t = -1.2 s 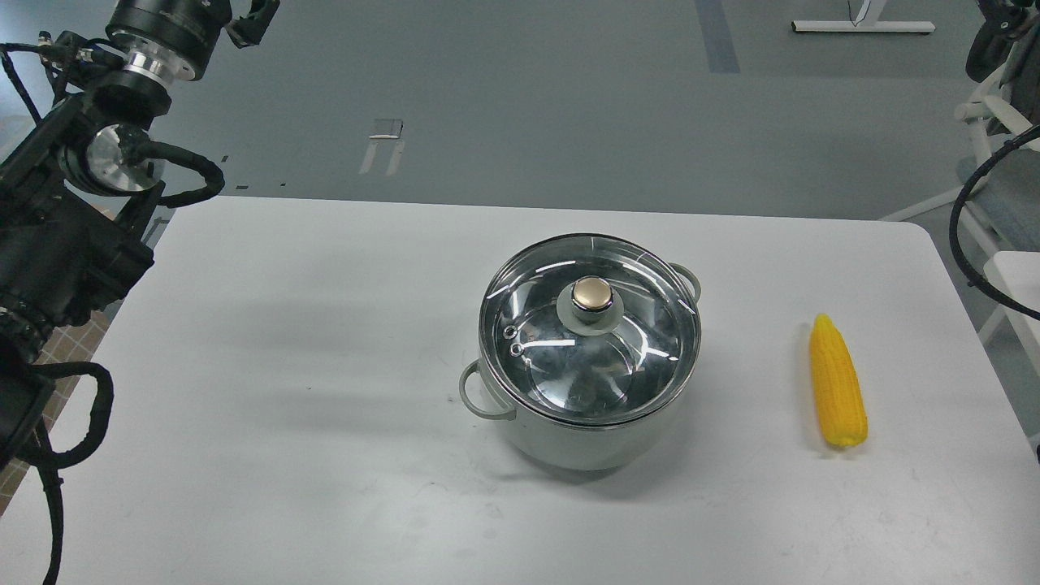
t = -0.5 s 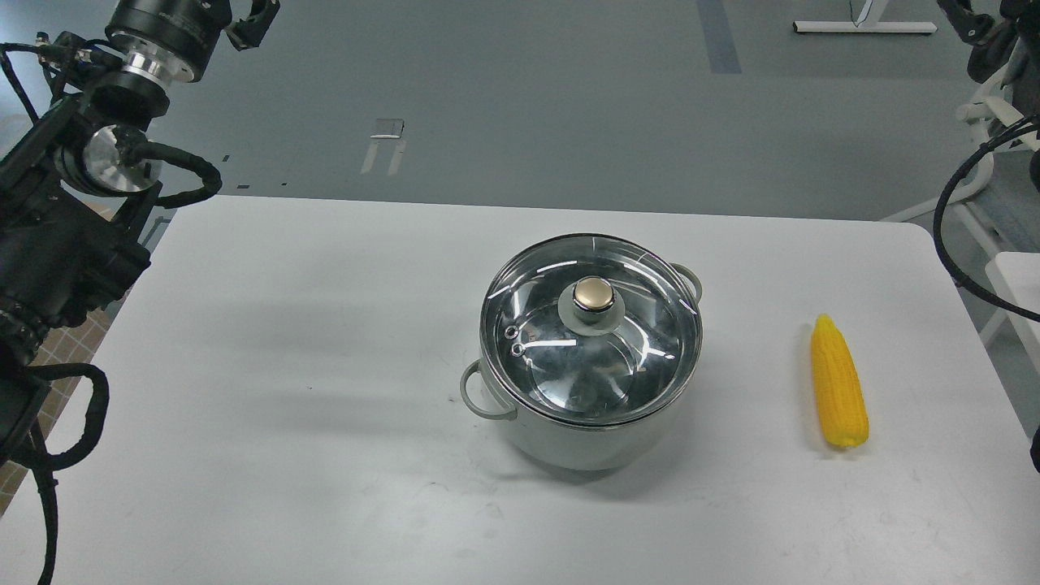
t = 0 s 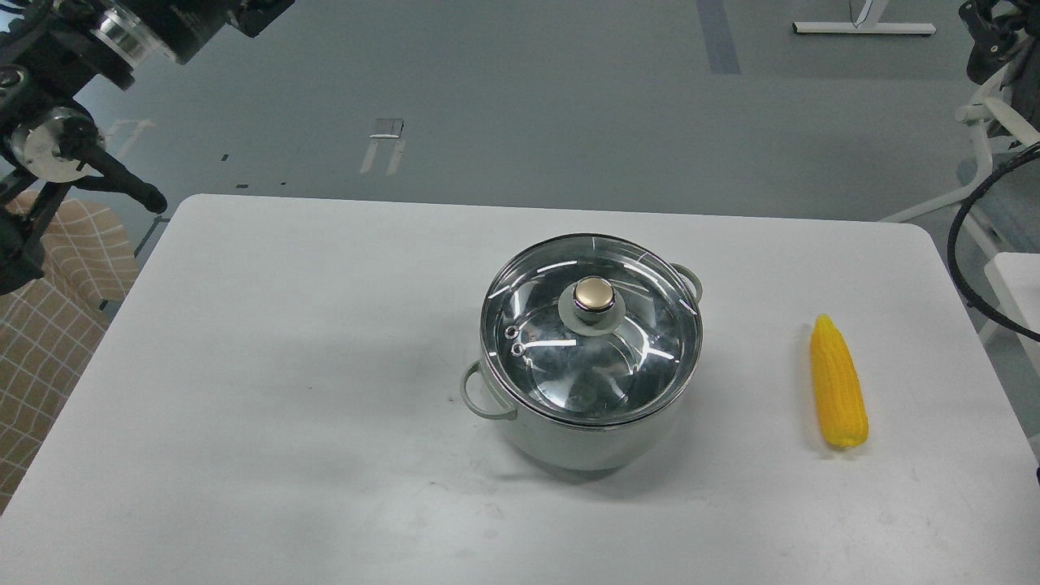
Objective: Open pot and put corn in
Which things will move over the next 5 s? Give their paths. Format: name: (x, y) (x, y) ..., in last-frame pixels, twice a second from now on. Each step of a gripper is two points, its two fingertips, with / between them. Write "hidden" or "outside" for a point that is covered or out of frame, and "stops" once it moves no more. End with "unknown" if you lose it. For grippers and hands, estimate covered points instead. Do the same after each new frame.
glass pot lid with knob: (590, 328) (590, 328) (590, 328) (590, 328) (543, 283) (479, 219) (369, 230) (250, 329) (243, 358) stops
robot's left gripper: outside (547, 122)/(504, 94) (608, 290)/(580, 237) (618, 318)/(591, 268) (612, 308)/(599, 286) (607, 243)/(594, 223) (331, 189)/(314, 175) (250, 302)/(233, 294) (248, 332)/(217, 321) (255, 323)/(211, 309) (214, 32)/(195, 74)
robot's right gripper: outside outside outside outside outside outside outside outside outside/(1037, 5) outside/(1033, 19) (1027, 25)/(1012, 102)

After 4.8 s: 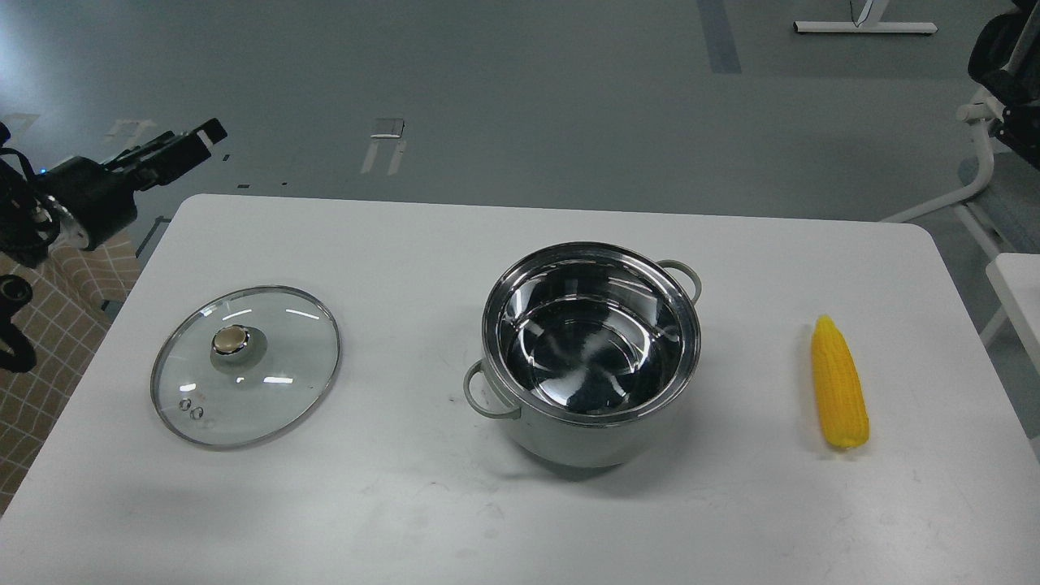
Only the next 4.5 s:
yellow corn cob: (839, 384) (839, 384) (839, 384) (839, 384) (806, 330) (751, 240) (629, 279) (601, 313) (590, 355) (590, 356)
robot's left gripper: (216, 118)/(175, 134) outside outside outside outside outside outside outside outside outside
robot's right gripper: outside/(994, 71) (925, 162)/(982, 185) (834, 310)/(897, 319) (811, 366)/(862, 373) (824, 368)/(826, 369) (797, 197)/(800, 197) (600, 283)/(630, 280) (578, 293)/(632, 286) (590, 147)/(644, 159) outside

